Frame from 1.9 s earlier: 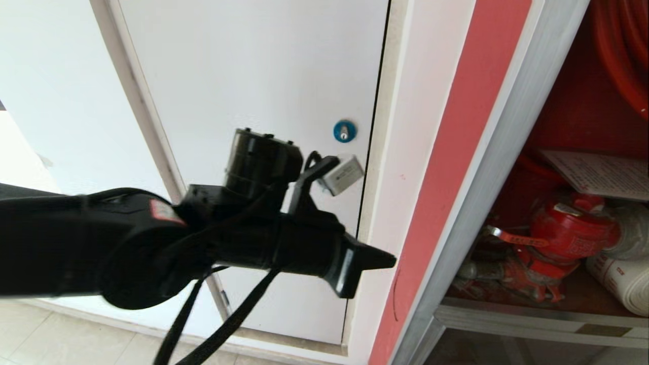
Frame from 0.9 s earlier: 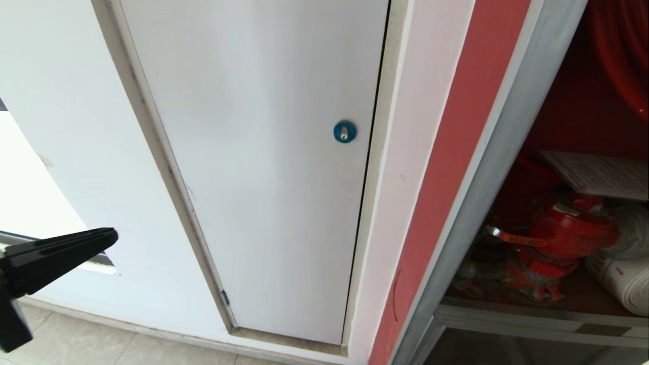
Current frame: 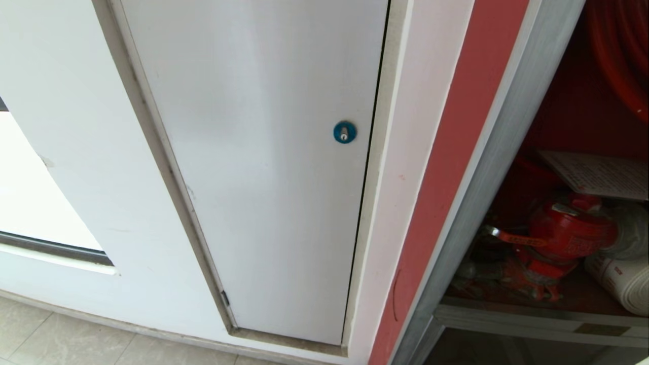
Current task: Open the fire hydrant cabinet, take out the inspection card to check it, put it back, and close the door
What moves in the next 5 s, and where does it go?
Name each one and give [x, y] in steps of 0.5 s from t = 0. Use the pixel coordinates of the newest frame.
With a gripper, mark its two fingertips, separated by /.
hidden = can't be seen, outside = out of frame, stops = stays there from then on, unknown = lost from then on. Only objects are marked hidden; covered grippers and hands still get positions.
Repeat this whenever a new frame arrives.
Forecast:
frosted glass cabinet door: hidden hidden hidden hidden hidden hidden hidden [599, 296] [581, 202] [562, 137] [546, 114]

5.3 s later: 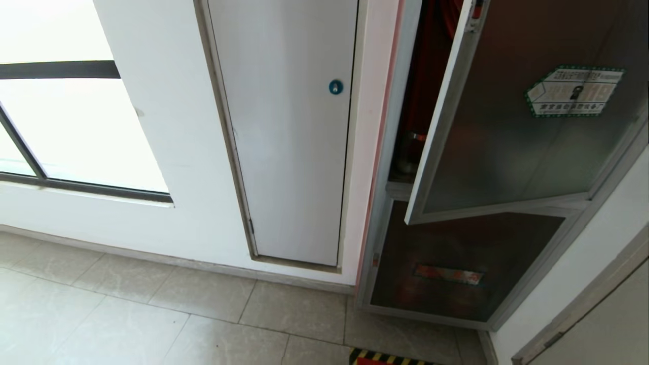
frosted glass cabinet door: [537, 104] [529, 94] stops
robot's left gripper: outside outside outside outside outside outside [45, 268]/[47, 269] [171, 186]/[172, 186] [251, 152]/[252, 152] [289, 150]/[290, 150] [301, 147]/[302, 147]

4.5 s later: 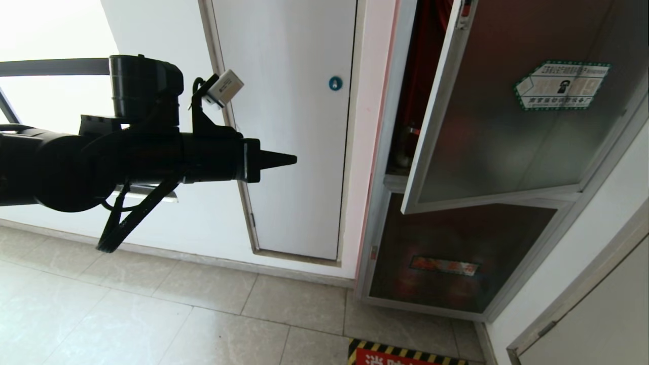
robot's left gripper: [289, 149]/[290, 150] [300, 147]/[301, 147] [326, 153]/[327, 153] [361, 164]/[362, 164] [398, 193]/[399, 193] [396, 202]/[397, 203] [317, 212]/[318, 212] [216, 199]/[218, 200] [88, 224]/[90, 226] outside outside

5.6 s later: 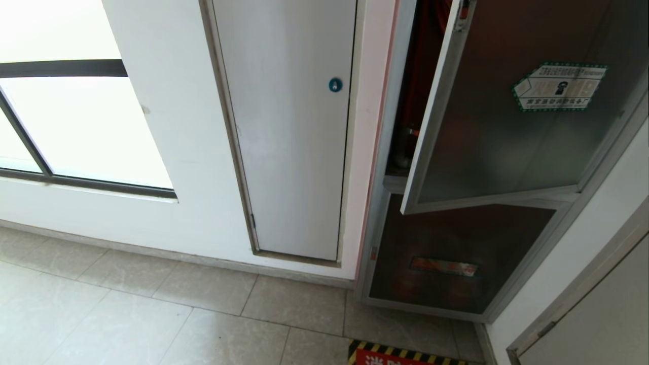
robot's right gripper: outside outside outside outside outside outside [622, 229]/[623, 228] [473, 117]/[474, 117] [391, 70]/[392, 70] [386, 74]/[387, 74] [401, 89]/[402, 89]

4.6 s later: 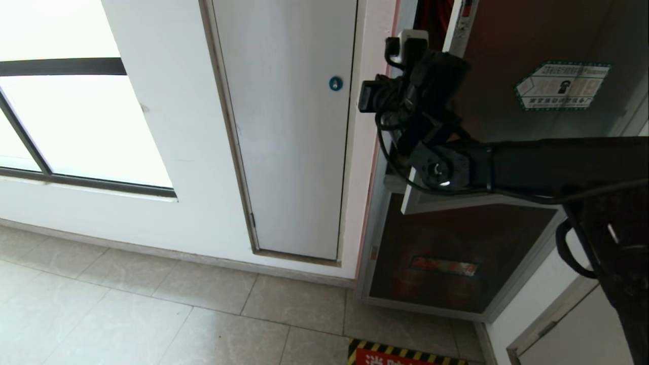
robot's right gripper: [389, 75]/[390, 75] [404, 91]/[405, 91] [406, 97]/[407, 97] [413, 100]/[414, 100] [421, 94]/[422, 94] [424, 94]/[425, 94] [430, 93]/[431, 93] [434, 92]/[435, 92] [439, 93]/[440, 93] [444, 92]/[445, 92] [452, 89]/[453, 89]

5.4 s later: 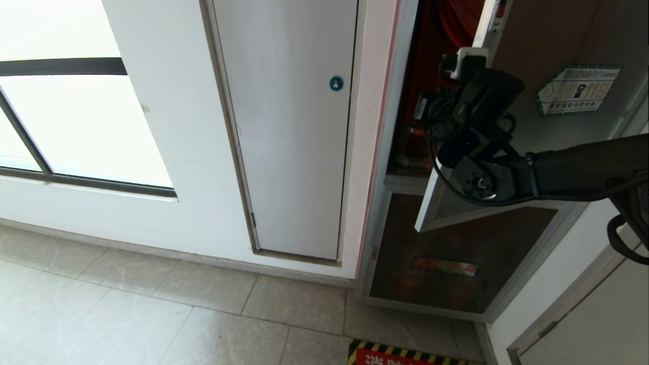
frosted glass cabinet door: [545, 100] [550, 103] [555, 106] [560, 110] [566, 116] [570, 123] [575, 131] [579, 146] [581, 159] [582, 166] [583, 168]
robot's right gripper: [459, 88]/[460, 88] [467, 89]/[468, 89] [474, 91]/[476, 91] [488, 88]/[489, 88] [502, 87]/[504, 87] [522, 85]/[524, 85] [544, 81]/[546, 81] [571, 82]/[572, 82] [591, 85]/[592, 85] [608, 81]/[610, 81] [611, 79]/[613, 80]

